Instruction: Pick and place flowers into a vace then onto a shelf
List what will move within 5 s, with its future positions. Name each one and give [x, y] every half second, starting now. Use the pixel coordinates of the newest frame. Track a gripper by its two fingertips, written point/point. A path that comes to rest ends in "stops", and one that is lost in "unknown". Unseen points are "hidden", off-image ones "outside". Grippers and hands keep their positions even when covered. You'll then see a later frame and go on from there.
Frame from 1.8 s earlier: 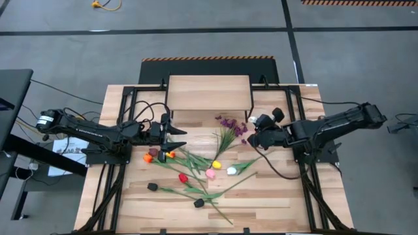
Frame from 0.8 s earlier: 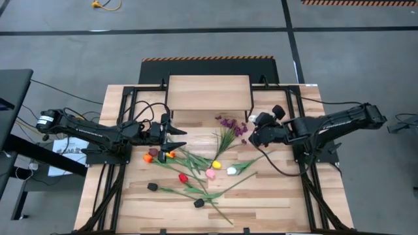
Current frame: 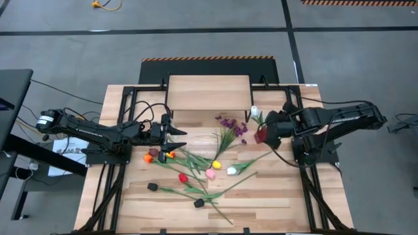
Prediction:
white tulip: [245, 166] [245, 166] [245, 166] [245, 166] [240, 160] [234, 155] [229, 151] [224, 148] [222, 146] stops
robot's left gripper: [187, 134]/[187, 142] [187, 134]/[187, 142] [187, 134]/[187, 143] [187, 134]/[187, 143] [188, 135]/[187, 144] [186, 129]/[185, 139] [213, 139]/[212, 149] [221, 141]/[220, 151] [220, 142]/[220, 145] stops
robot's right gripper: [269, 128]/[273, 120] [262, 155]/[264, 149] [246, 166]/[246, 160] [246, 167]/[246, 162] [244, 162]/[244, 162] [229, 150]/[229, 150] [221, 148]/[221, 148] [221, 149]/[221, 149] [221, 149]/[221, 149] [223, 150]/[223, 144] [222, 145]/[222, 144]

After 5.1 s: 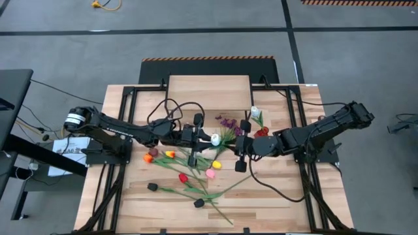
white tulip: [258, 119] [258, 119] [258, 119] [258, 119] [258, 119] [260, 120] [262, 121] [262, 122] [259, 129] [257, 133] [256, 134]
white tulip: [223, 144] [225, 141] [264, 122] [278, 114] [277, 114] [274, 116] [273, 118] [274, 120] [272, 122] [269, 122] [268, 121]
robot's left gripper: [220, 143]/[220, 144] [214, 139]/[213, 147] [207, 133]/[206, 143] [207, 135]/[207, 145] stops
robot's right gripper: [222, 143]/[222, 142] [225, 142]/[225, 142] [259, 122]/[259, 122] [272, 115]/[273, 115] [271, 115]/[271, 115] [266, 121]/[267, 121] [270, 123]/[270, 123] [268, 127]/[269, 126] [266, 128]/[270, 126] [261, 135]/[266, 129] [268, 147]/[271, 141]

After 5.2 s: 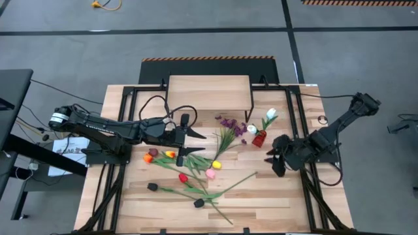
yellow tulip: [198, 157] [198, 157] [198, 157] [198, 157] [198, 157] [198, 157] [198, 157] [198, 157] [197, 156] [197, 155] [183, 148]
robot's left gripper: [206, 139]/[206, 148] [187, 141]/[185, 151] [173, 150]/[172, 161] [159, 145]/[159, 156] [150, 137]/[150, 147] [151, 140]/[151, 150] stops
robot's right gripper: [265, 160]/[266, 155] [252, 173]/[253, 167] [243, 176]/[242, 170] [235, 168]/[235, 161] [221, 164]/[222, 158] [215, 166]/[215, 160] [224, 158]/[223, 152] [227, 149]/[226, 144] [226, 146]/[225, 141] [225, 140]/[225, 139] [219, 131]/[219, 131]

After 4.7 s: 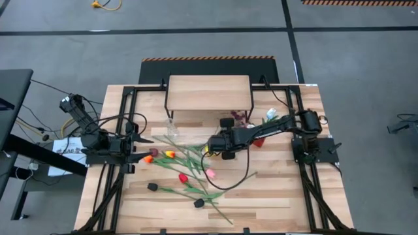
purple flower bunch: [230, 130] [224, 128] [220, 123] [218, 128] [216, 122] [215, 128] [214, 131] stops
yellow tulip: [188, 148] [179, 148] [176, 151] [183, 156] stops
robot's left gripper: [154, 143]/[153, 153] [151, 140]/[150, 149] [151, 140]/[150, 149] [161, 137]/[161, 145] [175, 137]/[175, 145] [184, 132]/[185, 140] [190, 128]/[191, 136] [194, 133]/[195, 143] [184, 137]/[184, 147] [182, 119]/[182, 131] [200, 119]/[201, 130]
robot's right gripper: [223, 135]/[223, 135] [216, 130]/[216, 130] [213, 132]/[213, 132] [214, 126]/[214, 126] [213, 126]/[213, 126] [213, 129]/[213, 129] [213, 129]/[213, 129] [213, 129]/[213, 129] [214, 132]/[214, 132] stops

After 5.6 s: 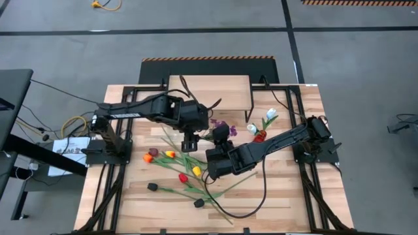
purple flower bunch: [214, 133] [215, 133] [215, 133] [216, 133] [216, 129] [212, 122] [207, 101] [194, 100] [188, 114] [197, 127] [209, 135]
robot's left gripper: [199, 127]/[199, 137] [196, 132]/[196, 142] [195, 137]/[195, 147] [193, 139]/[193, 142] [193, 136]/[193, 136] [190, 132]/[190, 132] [181, 109]/[181, 109] [177, 121]/[177, 121] [175, 136]/[175, 136] [186, 149]/[186, 149] [198, 157]/[198, 157]
robot's right gripper: [214, 134]/[214, 134] [214, 134]/[214, 134] [214, 134]/[214, 134] [214, 134]/[214, 134] [214, 134]/[214, 133] [217, 136]/[216, 130] [222, 133]/[223, 127] [219, 144]/[221, 133] [210, 153]/[210, 144] [203, 151]/[205, 141] [196, 156]/[197, 142]

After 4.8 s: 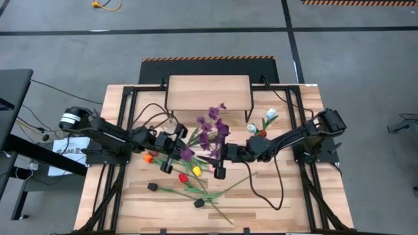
purple flower bunch: [204, 134] [211, 138] [210, 140] [210, 141] [211, 138] [213, 139] [213, 137] [212, 131] [211, 127] [211, 130] [211, 134]
robot's right gripper: [197, 156]/[198, 142] [197, 158]/[197, 144] [195, 160]/[195, 147] [194, 154]/[194, 146] [193, 154]/[193, 143] [192, 155]/[193, 143] [193, 152]/[194, 142] [194, 149]/[197, 139] [192, 144]/[194, 134] [193, 140]/[194, 134] [193, 138]/[193, 138]

